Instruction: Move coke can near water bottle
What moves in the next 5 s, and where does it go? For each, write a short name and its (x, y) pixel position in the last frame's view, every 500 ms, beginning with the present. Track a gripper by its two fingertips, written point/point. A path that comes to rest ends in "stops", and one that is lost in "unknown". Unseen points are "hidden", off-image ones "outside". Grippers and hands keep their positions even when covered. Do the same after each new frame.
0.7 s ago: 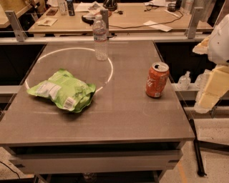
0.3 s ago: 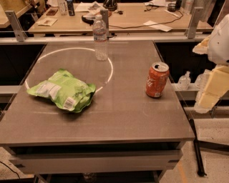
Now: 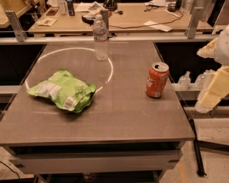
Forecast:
robot gripper: (200, 109)/(199, 53) (207, 113)/(214, 69) (206, 115)/(217, 79) (196, 120)/(212, 88) (187, 120)/(206, 90) (182, 113)/(203, 83) (174, 102)/(194, 71) (166, 95)/(185, 64) (158, 91)/(173, 64) (152, 88)/(163, 65) (150, 83)/(161, 66)

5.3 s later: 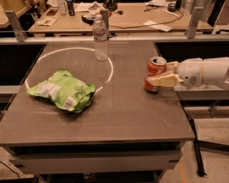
red coke can: (155, 74) (150, 65) (144, 55) (139, 49) (136, 48) (130, 44) (123, 42) (118, 44) (117, 48) stops
robot gripper: (148, 80)/(159, 67) (142, 70)/(153, 59) (137, 60)/(147, 50) (132, 54)/(141, 44) (128, 52)/(138, 43) (123, 48)/(132, 40) (117, 45)/(126, 38) (111, 47)/(120, 40) (111, 51)/(119, 44) (110, 52)/(119, 44) (109, 53)/(118, 44)

